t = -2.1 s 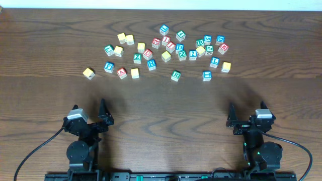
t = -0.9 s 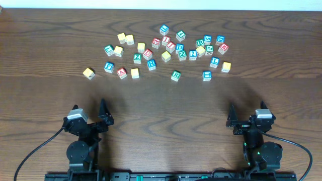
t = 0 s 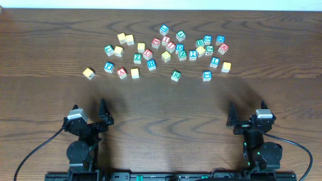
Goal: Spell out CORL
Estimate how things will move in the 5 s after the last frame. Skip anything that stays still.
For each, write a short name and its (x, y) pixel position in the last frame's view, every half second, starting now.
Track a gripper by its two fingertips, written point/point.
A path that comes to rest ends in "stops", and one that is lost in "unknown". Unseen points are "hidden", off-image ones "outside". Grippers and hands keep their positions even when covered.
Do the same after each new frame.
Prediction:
yellow C block: (135, 73) (135, 73) (135, 73) (135, 73) (135, 73) (135, 73) (135, 73) (135, 73) (135, 75) (138, 82) (150, 91)
robot's left gripper: (76, 107)/(101, 100) (76, 107)/(101, 100) (73, 109)/(98, 101) (66, 77)/(95, 70) (94, 52)/(120, 50) (122, 62)/(140, 61) (127, 69)/(138, 68) (128, 69)/(139, 67) (130, 71)/(136, 70) (137, 79)/(143, 79) (147, 87)/(152, 88)
robot's right gripper: (232, 102)/(260, 101) (233, 101)/(262, 100) (234, 99)/(263, 98) (230, 79)/(259, 75) (223, 61)/(249, 59) (221, 52)/(241, 51) (222, 54)/(239, 53) stops

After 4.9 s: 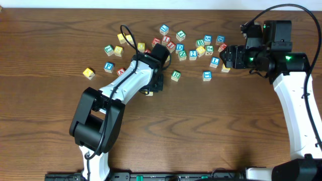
yellow O block: (166, 56) (166, 56) (166, 56) (166, 56) (166, 56) (166, 56) hidden hidden hidden hidden (176, 76)
robot's left gripper: (146, 87)/(151, 87) (148, 87)/(154, 87) (147, 86)/(156, 87) (140, 75)/(149, 75) (101, 57)/(111, 55) stops
robot's right gripper: (221, 54)/(240, 53) (218, 55)/(242, 54) (218, 55)/(242, 54) (214, 57)/(237, 57) (181, 38)/(195, 37) (158, 54)/(169, 49) (159, 55)/(169, 51) (161, 57)/(168, 54) (163, 56)/(166, 54) (171, 55)/(175, 53) (172, 77)/(176, 76)

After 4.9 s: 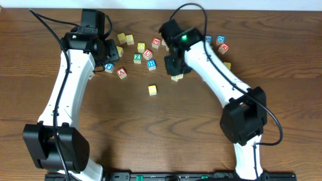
yellow O block: (179, 74) (164, 86) (164, 89) stops
green R block: (176, 76) hidden hidden (176, 76) (175, 78) (175, 82) (174, 85) (174, 87) stops
robot's right gripper: (175, 73)/(179, 72) (162, 84)/(166, 83) (160, 86)/(167, 86) (163, 74)/(173, 74) (172, 71)/(184, 73) (177, 76)/(181, 76) (176, 81)/(181, 81) (170, 85)/(175, 84) (169, 86)/(177, 84) (173, 52)/(184, 52) (211, 35)/(224, 38)

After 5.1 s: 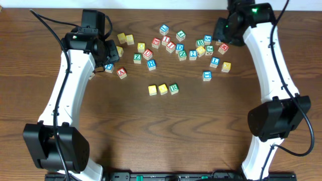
blue L block: (214, 62) (214, 62) (214, 62) (215, 64) (206, 63) (191, 76) (185, 85) stops
robot's left gripper: (101, 60)/(111, 57) (101, 60)/(111, 57) (101, 59)/(111, 56) (101, 59)/(111, 56) (101, 59)/(111, 56) (101, 59)/(111, 56) (101, 59)/(111, 56) (100, 59)/(110, 56) (116, 76)/(117, 76) (141, 84)/(142, 84) (145, 90)/(146, 90)
robot's right gripper: (215, 36)/(229, 39) (216, 50)/(228, 53) (213, 57)/(224, 59) (214, 61)/(218, 62) (209, 55)/(213, 55) (183, 82)/(187, 82) (182, 86)/(187, 85) (178, 85)/(189, 83) (193, 79)/(197, 79) (192, 83)/(193, 83) (191, 84)/(192, 84)

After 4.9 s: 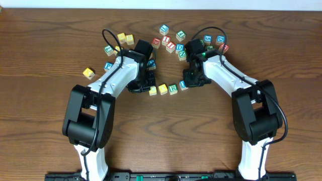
robot's left gripper: (145, 90)/(146, 90) (150, 94)/(151, 94) (151, 91)/(152, 91) (147, 85)/(147, 85) (120, 63)/(121, 63) (110, 61)/(111, 61) (111, 61)/(111, 61) (110, 61)/(111, 61) (84, 53)/(111, 45) stops
robot's right gripper: (191, 84)/(192, 84) (185, 85)/(186, 85) (184, 87)/(185, 87) (183, 83)/(185, 83) (177, 84)/(177, 84) (168, 97)/(168, 97) (170, 95)/(170, 95) (171, 95)/(171, 95) (192, 55)/(221, 55) (216, 82)/(249, 76) (252, 62)/(288, 64)

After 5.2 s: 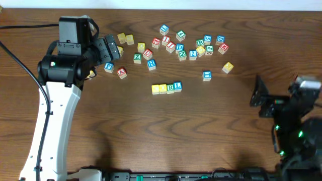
robot's left gripper: (85, 54)/(112, 45) (85, 54)/(111, 45) (85, 54)/(111, 45) (83, 54)/(110, 45) (75, 62)/(105, 58) (78, 93)/(107, 94) (83, 104)/(110, 105) stops
robot's right gripper: (257, 76)/(292, 77) (234, 99)/(263, 98) (231, 103)/(258, 102) stops

